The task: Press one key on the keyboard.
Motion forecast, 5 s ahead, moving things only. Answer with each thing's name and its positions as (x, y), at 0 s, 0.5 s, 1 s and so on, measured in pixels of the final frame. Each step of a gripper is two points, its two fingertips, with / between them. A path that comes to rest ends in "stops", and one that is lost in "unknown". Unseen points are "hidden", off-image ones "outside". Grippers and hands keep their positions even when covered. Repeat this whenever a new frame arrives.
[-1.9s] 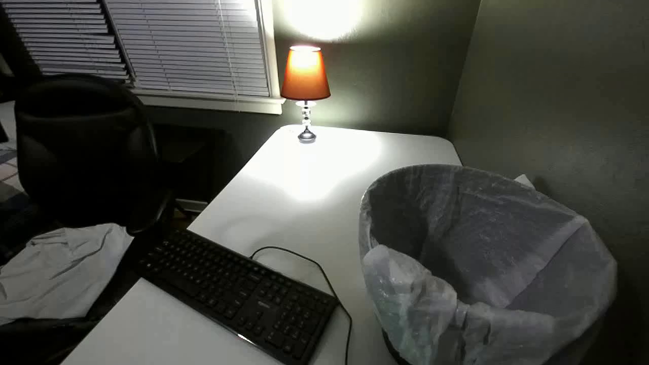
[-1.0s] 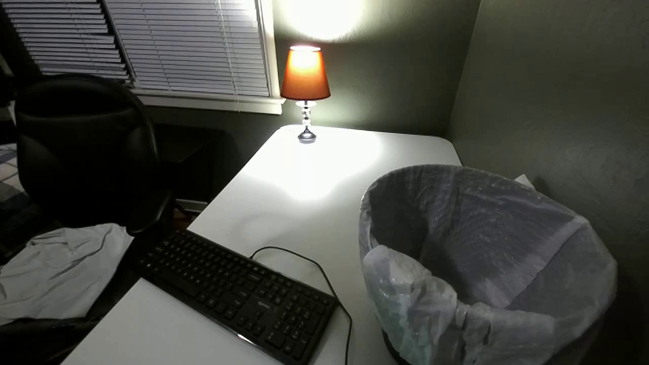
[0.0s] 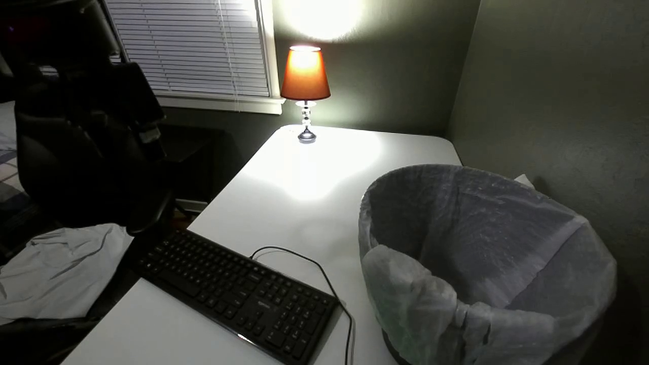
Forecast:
gripper: (157, 160)/(115, 157) (206, 205)/(168, 192) (228, 234)/(192, 213) (232, 238)/(197, 216) (255, 263)/(222, 235) (269, 278)/(237, 249) (278, 289)/(247, 259) (278, 294)/(261, 275) (281, 289)/(280, 288) (285, 288)/(285, 288) (292, 286)/(292, 286)

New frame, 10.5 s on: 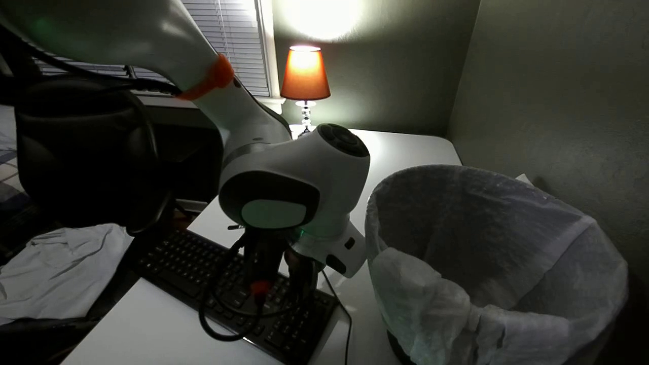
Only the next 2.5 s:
gripper: (293, 298)/(293, 297) (292, 295)/(292, 295) (292, 292)/(291, 283) (293, 296)/(287, 265) (294, 293)/(286, 258) (293, 286)/(285, 252)

